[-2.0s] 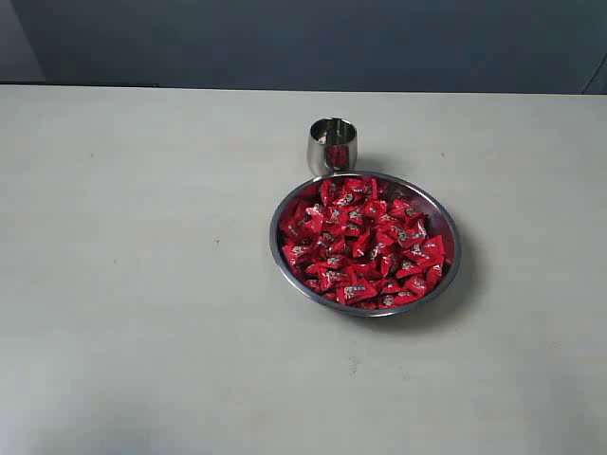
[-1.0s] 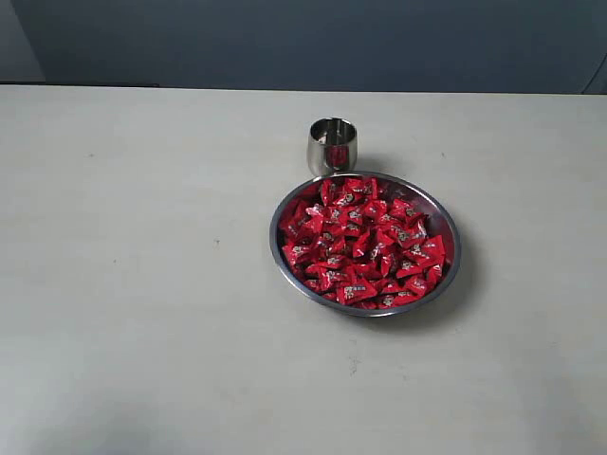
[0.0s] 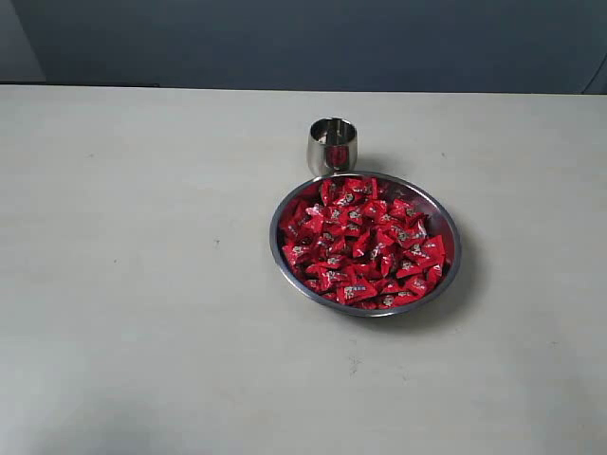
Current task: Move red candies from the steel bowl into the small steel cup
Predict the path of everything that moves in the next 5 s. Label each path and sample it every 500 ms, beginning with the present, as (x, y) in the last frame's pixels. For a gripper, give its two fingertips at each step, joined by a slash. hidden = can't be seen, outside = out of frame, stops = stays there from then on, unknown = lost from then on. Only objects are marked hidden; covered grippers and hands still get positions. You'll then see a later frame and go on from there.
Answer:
red wrapped candy: (382, 246) (382, 246) (382, 246) (382, 246) (382, 246) (382, 246) (382, 246) (391, 234) (403, 204) (370, 98) (347, 103)
robot's right gripper: outside outside outside (464, 104)/(464, 104) (413, 178)/(413, 178) (383, 206)/(412, 197) (379, 230)/(407, 223) (381, 243)/(404, 237) (383, 206)/(398, 202) (350, 94)/(367, 91) (330, 101)/(345, 98)

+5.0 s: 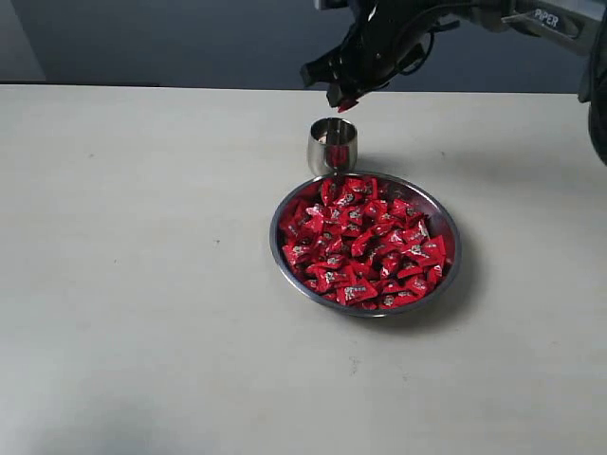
red wrapped candy: (347, 103) (336, 124) (331, 129) hidden hidden hidden hidden hidden hidden hidden hidden
red wrapped candy: (361, 245) (361, 245) (361, 245) (361, 245) (361, 245) (360, 246) (359, 247) (361, 250) (364, 242) (369, 173) (350, 69)
robot's right gripper: (330, 101)/(345, 98) (323, 117)/(337, 115) (319, 120)/(342, 116) (348, 91)/(348, 91) (397, 180)/(397, 180) (360, 227)/(384, 228) (352, 233)/(377, 239) (352, 242)/(372, 247) (361, 240)/(363, 241) (377, 164)/(378, 164) (345, 72)/(346, 71)

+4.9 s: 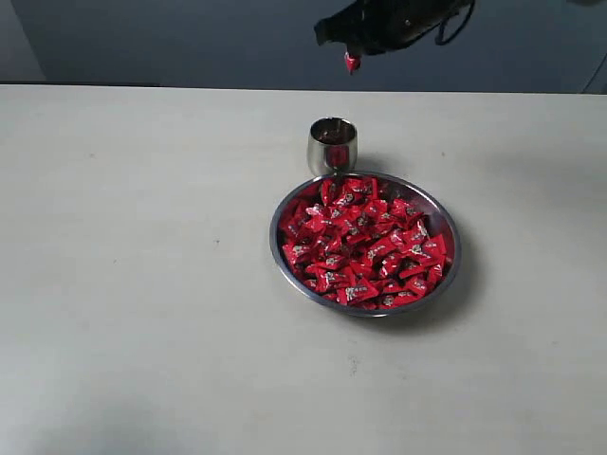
red wrapped candy: (352, 62) (341, 98) (334, 126) (333, 136) hidden hidden hidden hidden hidden hidden hidden
robot's right gripper: (351, 49)/(352, 48) (336, 99)/(337, 99) (325, 112)/(344, 109) (329, 136)/(349, 133) (383, 143)/(407, 140) (381, 199)/(404, 197) (377, 246)/(401, 245) (386, 251)/(411, 251) (382, 256)/(408, 256) (374, 266)/(398, 265) (381, 270)/(406, 269)

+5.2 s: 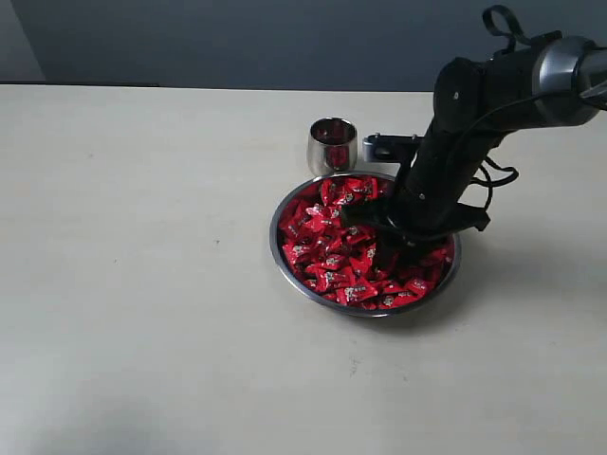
red wrapped candy: (388, 268) (386, 269) (387, 271) (392, 222) (355, 96) (339, 110) (333, 125) hidden hidden hidden hidden
robot's right gripper: (375, 266)/(400, 266) (370, 263)/(395, 263) (382, 269)/(382, 269) (392, 218)/(392, 218) (357, 90)/(358, 90) (339, 108)/(339, 108) (327, 111)/(347, 107) (340, 125)/(349, 124) (399, 120)/(410, 120) (386, 200)/(396, 201) (373, 227)/(407, 225)

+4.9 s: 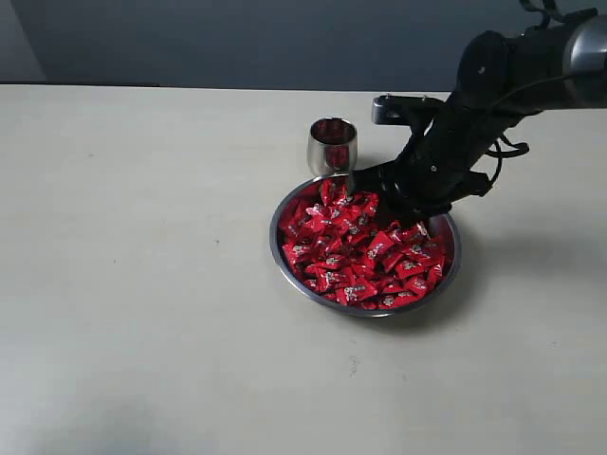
red wrapped candy: (379, 246) (377, 252) (376, 254) (376, 256) (361, 208) (346, 160) (336, 124) (340, 137) stops
robot's right gripper: (375, 223)/(397, 223) (369, 243)/(400, 242) (358, 243)/(388, 244) (372, 248)/(374, 249) (376, 204)/(377, 204) (352, 96)/(353, 96) (339, 113)/(339, 113) (328, 124)/(351, 122) (370, 117)/(377, 117) (401, 187)/(408, 187) (406, 177)/(412, 175)

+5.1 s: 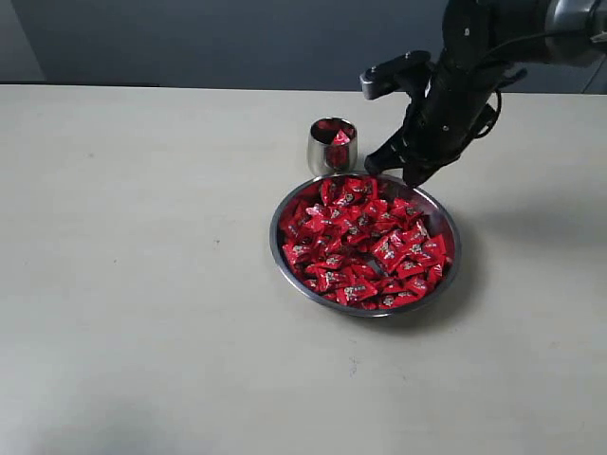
red wrapped candy: (403, 209) (406, 209) (406, 215) (404, 215) (402, 207) (387, 154) (353, 118) (335, 115) (333, 122) (329, 126) (326, 127)
robot's right gripper: (409, 184)/(414, 181) (392, 212)/(409, 204) (384, 218)/(413, 205) (389, 225)/(408, 217) (392, 220)/(405, 214) (382, 183)/(396, 178) (340, 100)/(354, 97) (323, 112)/(336, 110) (317, 111)/(337, 108) (318, 102)/(340, 98) (366, 145)/(390, 141)

